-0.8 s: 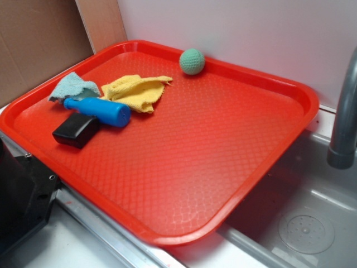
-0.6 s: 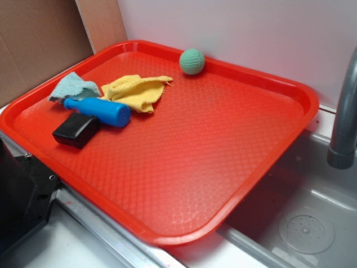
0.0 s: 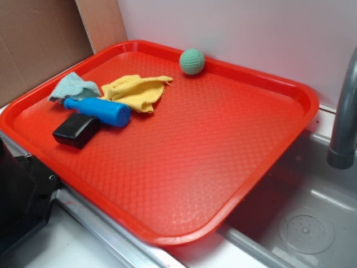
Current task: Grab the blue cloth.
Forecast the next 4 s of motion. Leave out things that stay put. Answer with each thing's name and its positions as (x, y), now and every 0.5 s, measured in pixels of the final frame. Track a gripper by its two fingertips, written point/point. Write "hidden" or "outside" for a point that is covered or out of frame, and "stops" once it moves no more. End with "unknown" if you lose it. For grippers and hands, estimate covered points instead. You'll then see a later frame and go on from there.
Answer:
light blue cloth: (74, 89) (74, 89) (74, 89) (74, 89) (77, 88) (82, 85) (89, 78) (88, 49) (84, 23)
robot's right gripper: outside (36, 23)/(79, 8) (32, 51)/(73, 33) (43, 87)/(79, 69) (59, 92)/(89, 77) (70, 88)/(85, 80) (78, 77)/(87, 72) (86, 44)/(96, 41) (88, 20)/(98, 17)

